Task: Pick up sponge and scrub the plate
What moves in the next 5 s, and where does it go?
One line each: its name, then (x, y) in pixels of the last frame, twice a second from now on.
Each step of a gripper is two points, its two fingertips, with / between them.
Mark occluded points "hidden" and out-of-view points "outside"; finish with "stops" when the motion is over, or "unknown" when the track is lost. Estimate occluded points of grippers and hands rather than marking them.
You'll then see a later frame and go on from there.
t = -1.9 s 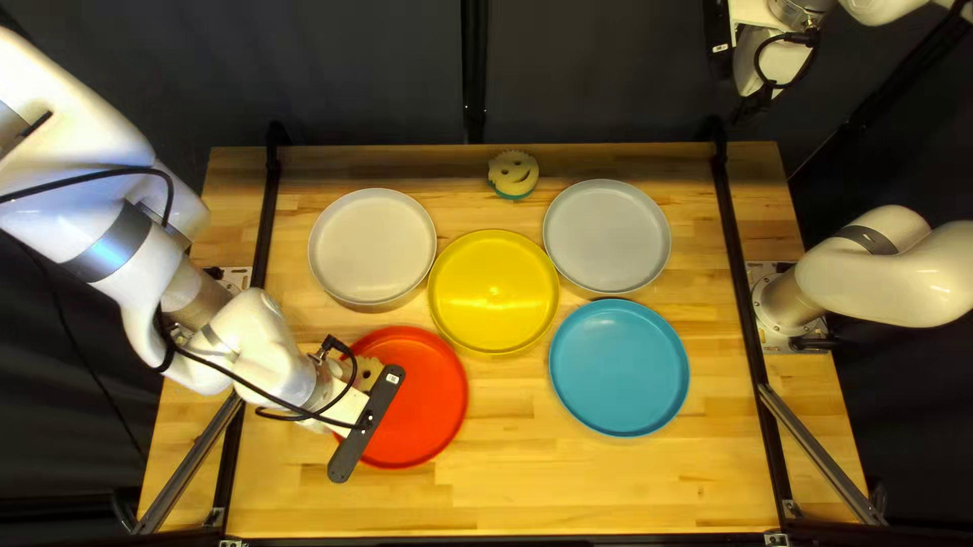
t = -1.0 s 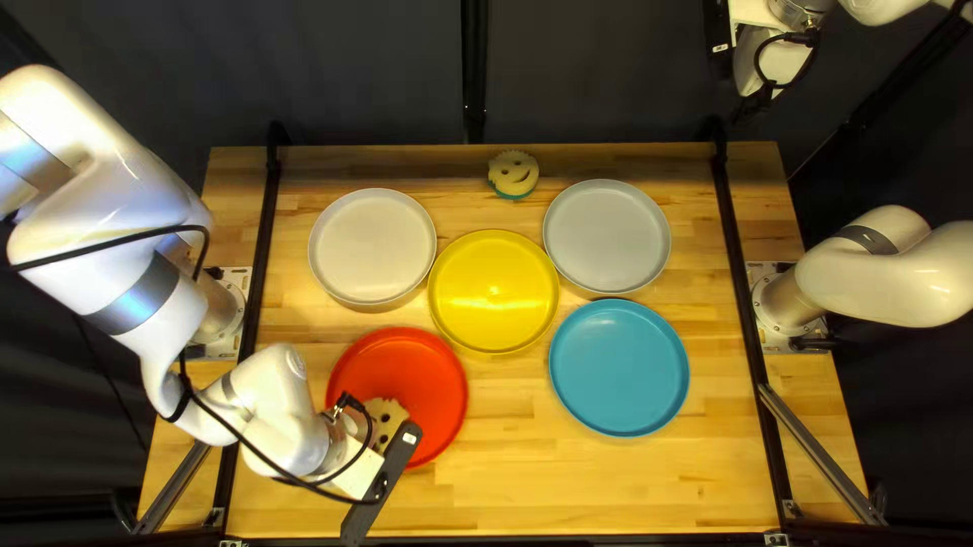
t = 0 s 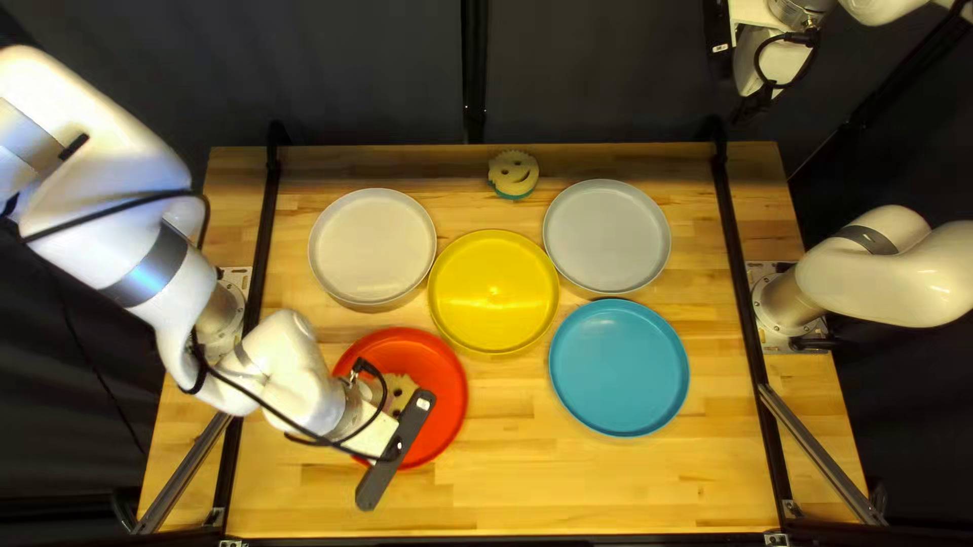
yellow smiley sponge: (392, 397) (398, 406) (406, 383) (403, 402) (401, 420) (415, 410) (416, 398) (401, 381) (406, 378) (409, 407) (393, 387)
robot's left gripper: (381, 422)/(381, 422) (382, 438)/(382, 438) (400, 392)/(400, 392) (392, 427)/(392, 427) (386, 446)/(386, 446) (422, 426)/(422, 426) (387, 435)/(387, 435) (375, 415)/(375, 415) (393, 396)/(393, 396) (396, 438)/(396, 438) (379, 406)/(379, 406)

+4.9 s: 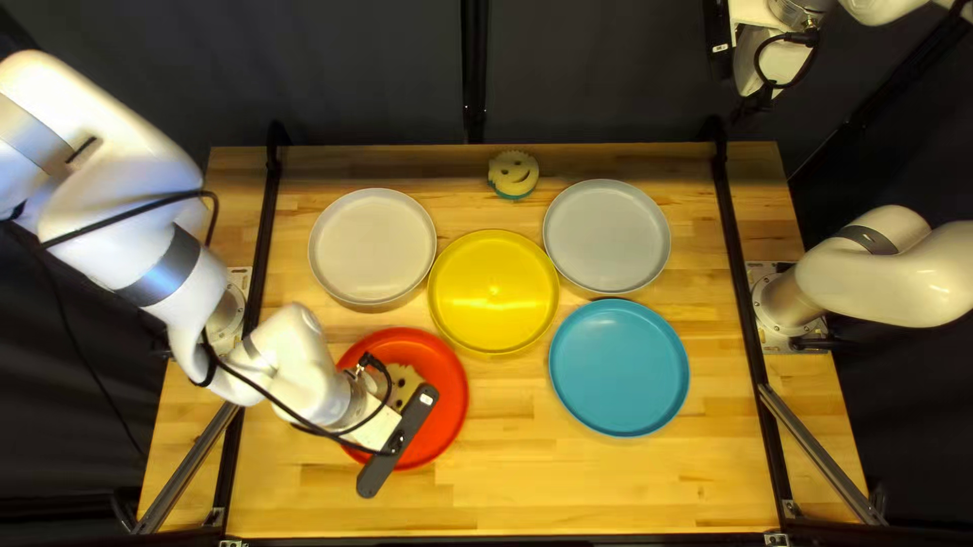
yellow smiley sponge: (398, 387) (377, 386) (385, 413) (389, 391) (389, 341) (384, 314) (380, 295) (369, 276) (369, 269) stops
robot's left gripper: (384, 411)/(384, 411) (362, 406)/(362, 406) (370, 441)/(370, 441) (375, 418)/(375, 418) (380, 361)/(380, 361) (372, 322)/(372, 322) (376, 322)/(376, 322) (359, 289)/(359, 289) (354, 283)/(354, 283) (374, 281)/(374, 281) (359, 280)/(359, 280)

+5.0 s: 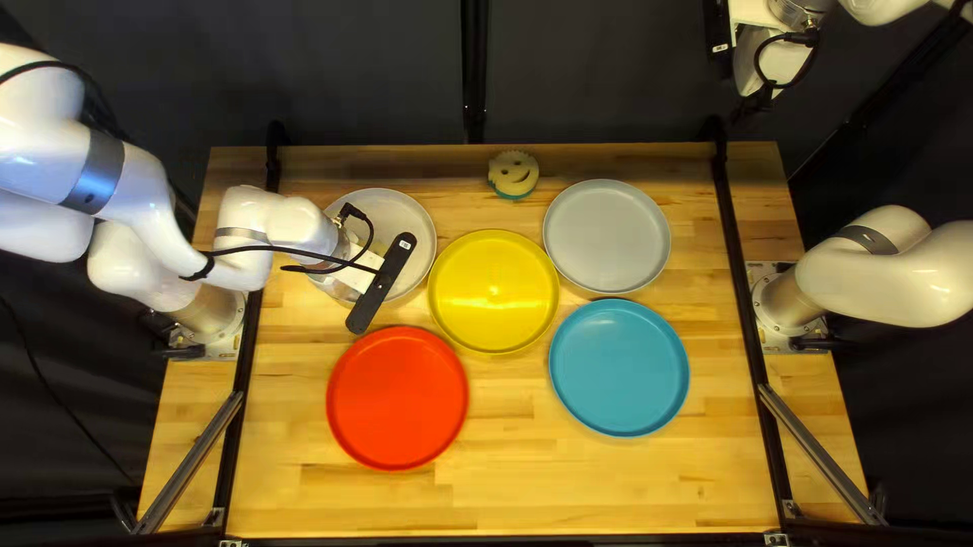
yellow smiley sponge: (372, 267) (375, 263) (379, 259) (373, 256) (363, 254) (379, 251) (367, 247) (363, 245) (379, 242) (379, 238) (368, 232)
robot's left gripper: (360, 280)/(360, 280) (348, 279)/(348, 279) (378, 273)/(378, 273) (357, 270)/(357, 270) (343, 272)/(343, 272) (376, 263)/(376, 263) (364, 259)/(364, 259) (340, 263)/(340, 263) (368, 256)/(368, 256) (373, 251)/(373, 251) (353, 246)/(353, 246)

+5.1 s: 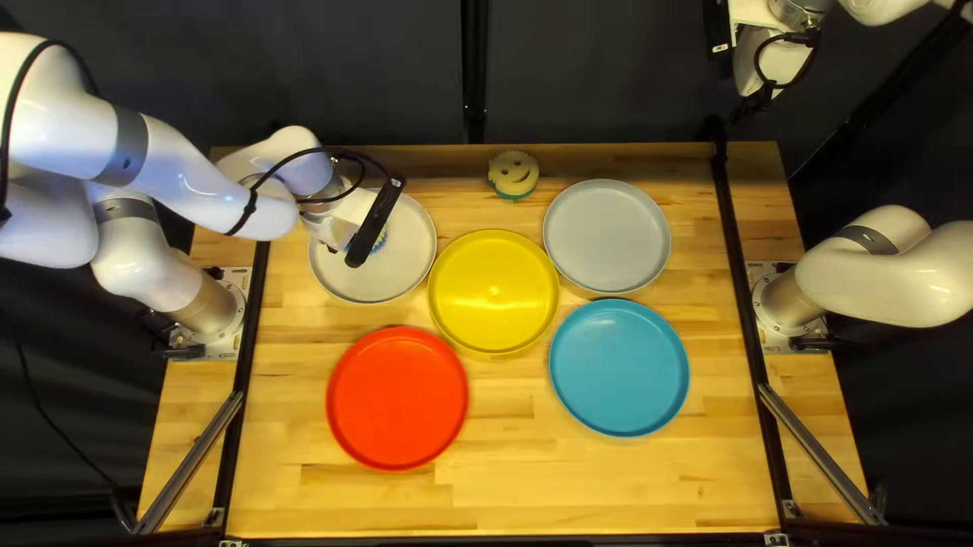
yellow smiley sponge: (365, 231) (378, 225) (356, 229) (376, 231) (383, 236) (352, 240) (379, 238) (378, 244) (371, 253) (383, 258) (380, 259)
robot's left gripper: (355, 243)/(355, 243) (369, 235)/(369, 235) (345, 242)/(345, 242) (368, 241)/(368, 241) (371, 246)/(371, 246) (339, 254)/(339, 254) (367, 250)/(367, 250) (378, 258)/(378, 258) (345, 268)/(345, 268) (371, 271)/(371, 271) (376, 272)/(376, 272)

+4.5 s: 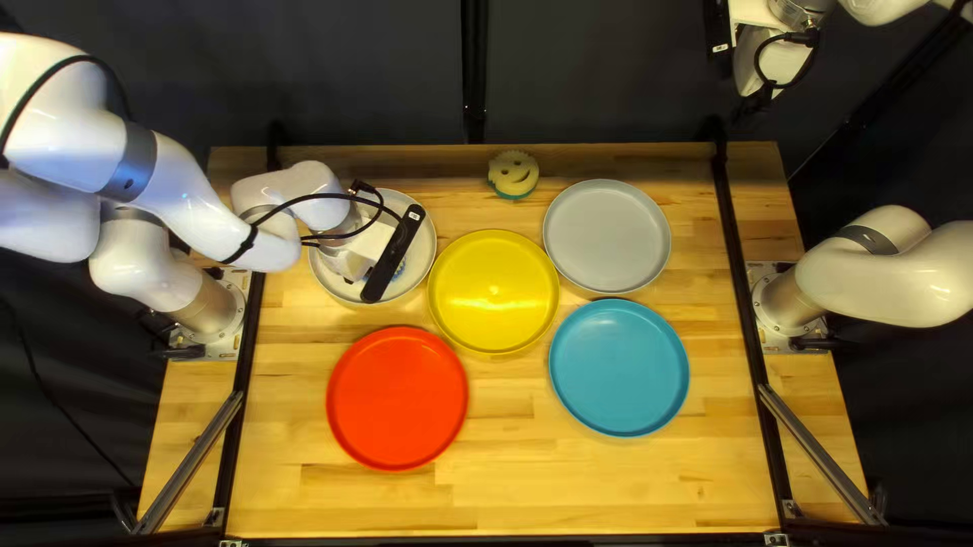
yellow smiley sponge: (383, 258) (380, 259) (378, 260) (379, 258) (392, 246) (390, 247) (377, 260) (384, 254) (383, 249) (379, 244) (372, 240)
robot's left gripper: (371, 271)/(371, 271) (376, 272)/(376, 272) (348, 277)/(348, 277) (369, 274)/(369, 274) (383, 253)/(383, 253) (380, 259)/(380, 259) (368, 272)/(368, 272) (385, 253)/(385, 253) (367, 272)/(367, 272) (376, 238)/(376, 238) (356, 261)/(356, 261)

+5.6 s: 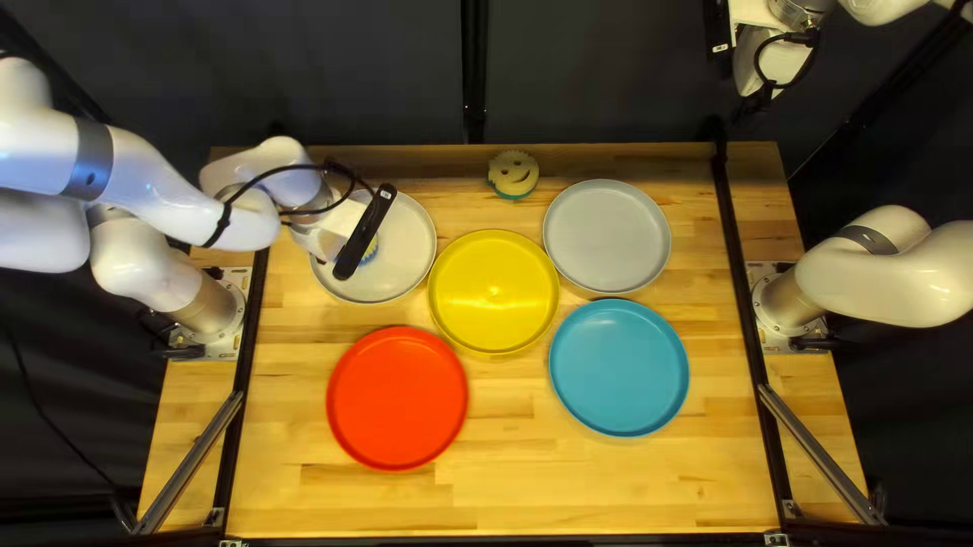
yellow smiley sponge: (354, 242) (353, 236) (352, 239) (352, 242) (379, 254) (412, 267) (451, 281) (469, 288) (479, 300) (492, 312) (499, 316)
robot's left gripper: (345, 254)/(345, 254) (343, 246)/(343, 246) (334, 275)/(334, 275) (343, 252)/(343, 252) (363, 251)/(363, 251) (408, 289)/(408, 289) (450, 298)/(450, 298) (450, 298)/(450, 298) (469, 310)/(469, 310) (483, 329)/(483, 329) (476, 330)/(476, 330)

